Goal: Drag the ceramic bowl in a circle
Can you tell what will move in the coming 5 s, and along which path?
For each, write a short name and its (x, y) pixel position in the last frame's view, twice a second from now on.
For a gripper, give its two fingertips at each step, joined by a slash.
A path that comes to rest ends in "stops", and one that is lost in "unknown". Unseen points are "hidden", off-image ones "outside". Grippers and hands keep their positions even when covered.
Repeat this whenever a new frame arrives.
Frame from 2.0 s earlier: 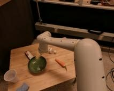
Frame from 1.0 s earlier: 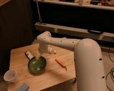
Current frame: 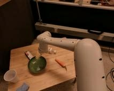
green ceramic bowl: (37, 64) (37, 64) (37, 64) (37, 64) (37, 64) (36, 65) (40, 66) (46, 73) (43, 78) (32, 77) (25, 71)
translucent plastic cup: (11, 76) (11, 76) (11, 76) (11, 76) (11, 76) (11, 76) (11, 76) (11, 76) (11, 76) (11, 76) (9, 77)
robot's right gripper: (46, 54)/(37, 59) (46, 54)/(37, 59) (48, 57)/(38, 62) (49, 60)/(39, 64) (46, 62)/(42, 64) (46, 62)/(43, 63) (49, 61)/(46, 62) (55, 69)/(52, 70) (52, 71)/(49, 73) (41, 70)/(38, 72) (35, 66)/(33, 68)

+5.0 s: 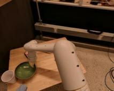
green ceramic bowl: (25, 71) (30, 67) (36, 63) (45, 58) (44, 66) (43, 74) (37, 75) (35, 66) (41, 60) (49, 63) (43, 67)
black and white snack bar: (29, 56) (30, 55) (31, 54) (31, 53) stops
robot's right gripper: (35, 66)/(33, 68) (36, 64)/(34, 66) (43, 56)/(41, 58) (53, 53)/(51, 55) (56, 58)/(54, 59) (52, 69)/(50, 70) (46, 69)/(43, 71) (43, 60)/(40, 62) (49, 55)/(46, 56) (57, 58)/(54, 59) (57, 66)/(54, 67)

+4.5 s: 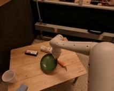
green ceramic bowl: (49, 63) (43, 67) (36, 71) (34, 71) (37, 65) (40, 60) (48, 64) (52, 69) (43, 76) (36, 71) (37, 64)
robot's right gripper: (57, 58)/(54, 59) (57, 66)/(54, 67) (47, 72)/(44, 73) (39, 64)/(36, 66) (41, 56)/(38, 57) (49, 55)/(47, 56) (59, 57)/(56, 59) (62, 64)/(59, 66) (52, 70)/(49, 71) (43, 65)/(40, 67) (44, 57)/(42, 59)

